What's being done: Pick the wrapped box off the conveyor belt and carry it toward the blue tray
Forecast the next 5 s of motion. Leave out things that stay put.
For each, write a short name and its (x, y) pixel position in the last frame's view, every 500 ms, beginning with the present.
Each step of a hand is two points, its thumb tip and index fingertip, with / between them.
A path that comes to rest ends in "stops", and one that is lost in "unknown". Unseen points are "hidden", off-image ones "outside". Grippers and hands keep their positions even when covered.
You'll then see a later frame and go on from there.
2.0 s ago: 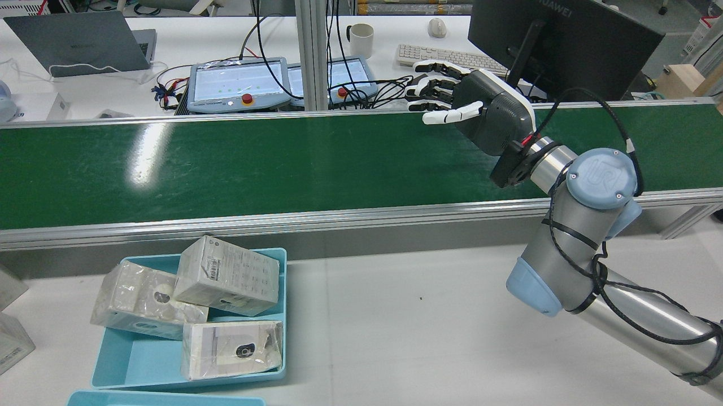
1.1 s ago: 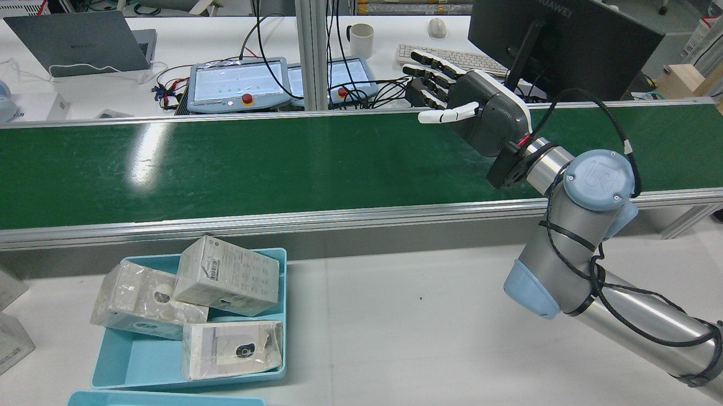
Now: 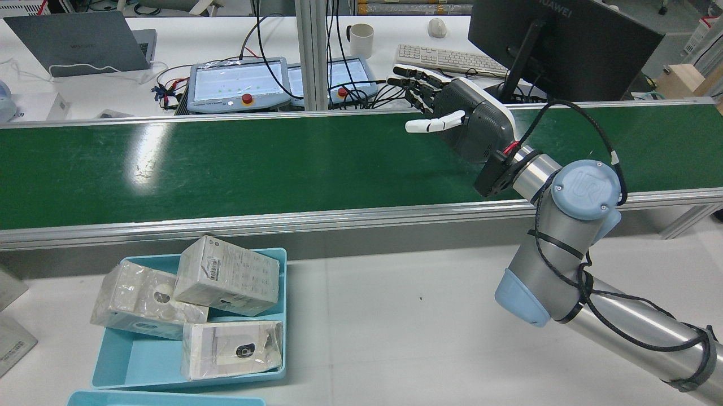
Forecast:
plastic-wrapped white box: hidden hidden hidden hidden (0, 162) (5, 164) (10, 160) (16, 154) (24, 148) (35, 145) (50, 144)
black and white five-fingered robot hand: (407, 126)/(393, 70) (412, 113)/(399, 53) (422, 117)/(403, 56) (425, 121)/(404, 59) (421, 120)/(404, 59) (419, 121)/(403, 63) (417, 122)/(400, 67) (415, 122)/(398, 69) (413, 121)/(396, 70) (410, 121)/(393, 70) (405, 121)/(389, 71)

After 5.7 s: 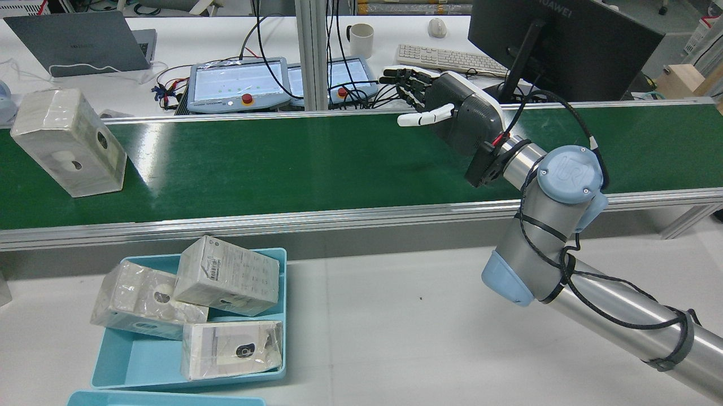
plastic-wrapped white box: (71, 142) (91, 141) (109, 141) (127, 139) (146, 139) (165, 138) (183, 137) (201, 136) (219, 136) (237, 135) (254, 134)
black and white five-fingered robot hand: (399, 121)/(383, 72) (398, 122)/(382, 74) (396, 122)/(382, 74) (401, 127)/(383, 75) (403, 128)/(383, 75) (399, 126)/(381, 77) (398, 127)/(381, 79) (397, 128)/(381, 81) (396, 128)/(381, 84) stops

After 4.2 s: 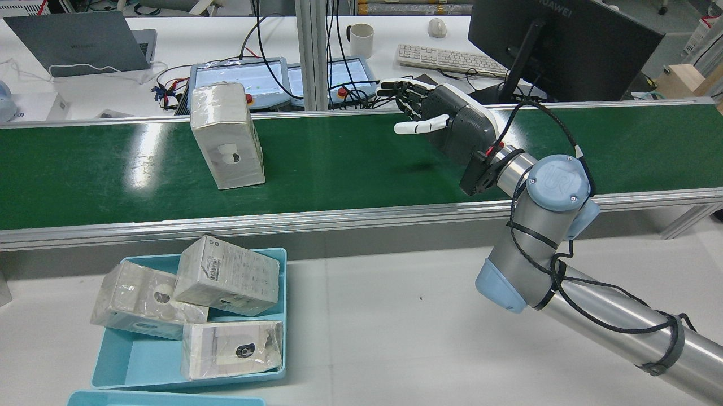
plastic-wrapped white box: (227, 135) (245, 134) (262, 134) (280, 133) (297, 133) (315, 132) (333, 132) (349, 131) (357, 134) (338, 153) (282, 192)
black and white five-fingered robot hand: (395, 129)/(381, 85) (391, 132)/(377, 89) (391, 131)/(376, 86) (389, 136)/(372, 88) (386, 136)/(369, 90) (385, 141)/(369, 88) (381, 140)/(365, 85) (364, 138)/(353, 87) (354, 145)/(349, 93) (334, 167)/(335, 106) (271, 198)/(281, 130)

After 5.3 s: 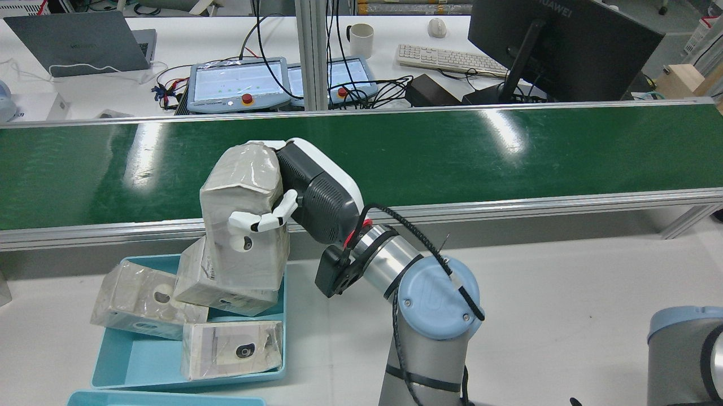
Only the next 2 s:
plastic-wrapped white box: (245, 218) (190, 258) (144, 288) (136, 298) (167, 336)
black and white five-fingered robot hand: (230, 219)/(245, 145) (169, 264)/(188, 190) (120, 302)/(141, 224) (101, 312)/(125, 228) (168, 315)/(147, 197)

